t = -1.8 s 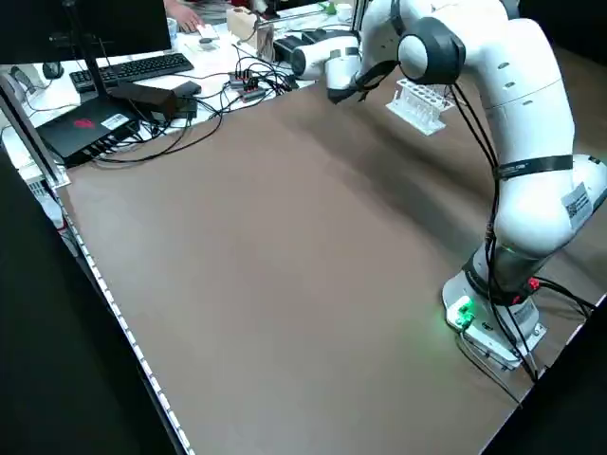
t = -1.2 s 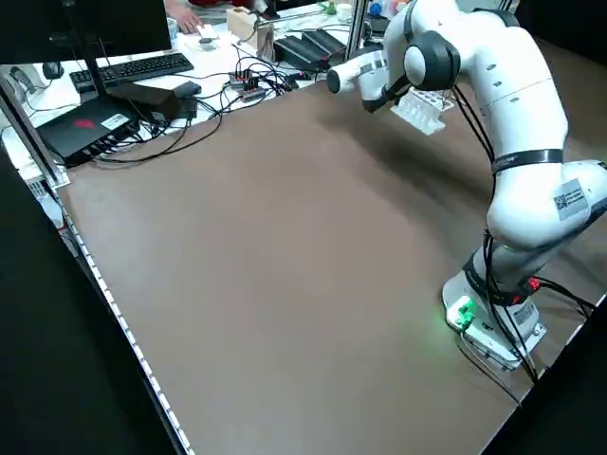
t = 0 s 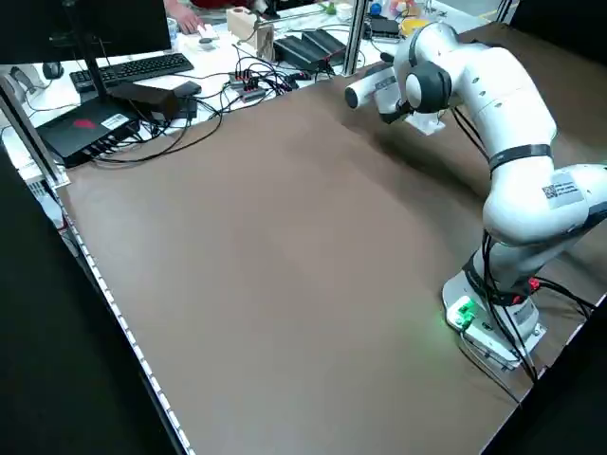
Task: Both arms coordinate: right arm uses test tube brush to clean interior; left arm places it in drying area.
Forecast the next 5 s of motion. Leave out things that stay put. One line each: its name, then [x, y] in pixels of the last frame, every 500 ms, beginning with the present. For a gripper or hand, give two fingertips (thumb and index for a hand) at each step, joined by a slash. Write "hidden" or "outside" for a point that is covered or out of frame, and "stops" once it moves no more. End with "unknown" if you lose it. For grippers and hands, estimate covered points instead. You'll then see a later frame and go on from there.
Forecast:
robot gripper: [461, 89]/[473, 100] [461, 90]/[473, 101] [461, 91]/[473, 102] [463, 94]/[471, 101] [465, 97]/[468, 100] [465, 96]/[468, 100] [465, 96]/[468, 99] [465, 91]/[468, 93] [469, 79]/[471, 82] [474, 63]/[477, 66] [467, 63]/[470, 66]
human hand: [203, 25]/[197, 32] [192, 22]/[188, 30] [182, 20]/[180, 27] outside outside outside outside outside outside outside outside

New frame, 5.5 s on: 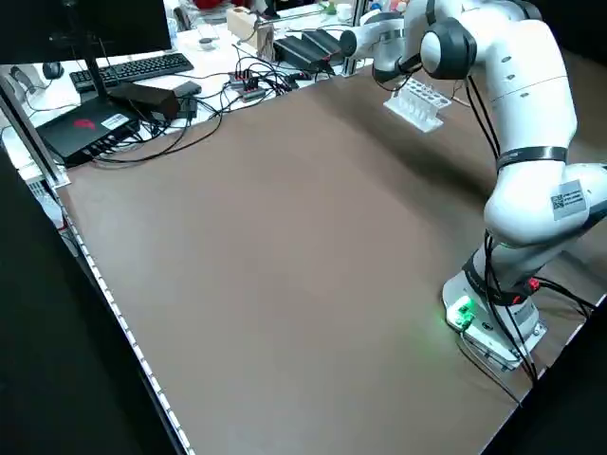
robot gripper: [459, 65]/[462, 68] [452, 68]/[455, 70] [445, 68]/[448, 71] [438, 69]/[441, 72] [432, 69]/[434, 72] [423, 66]/[426, 68] [416, 64]/[419, 67] [411, 64]/[414, 67] [406, 65]/[409, 68] [403, 67]/[406, 69] [399, 68]/[402, 71]

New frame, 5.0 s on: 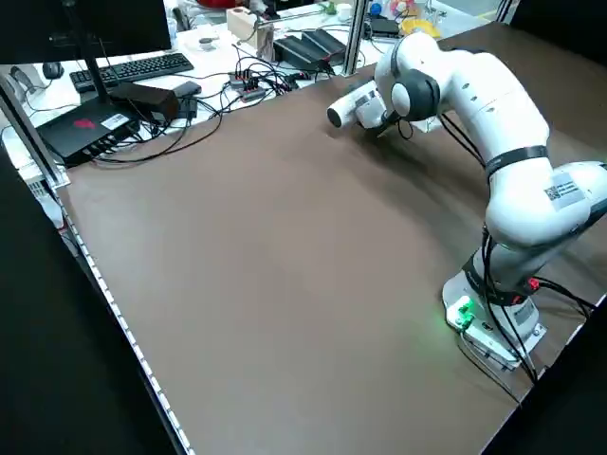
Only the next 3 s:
robot gripper: [399, 68]/[402, 71] [397, 67]/[404, 72] [394, 66]/[406, 74] [389, 63]/[404, 72] [374, 50]/[389, 60] outside outside

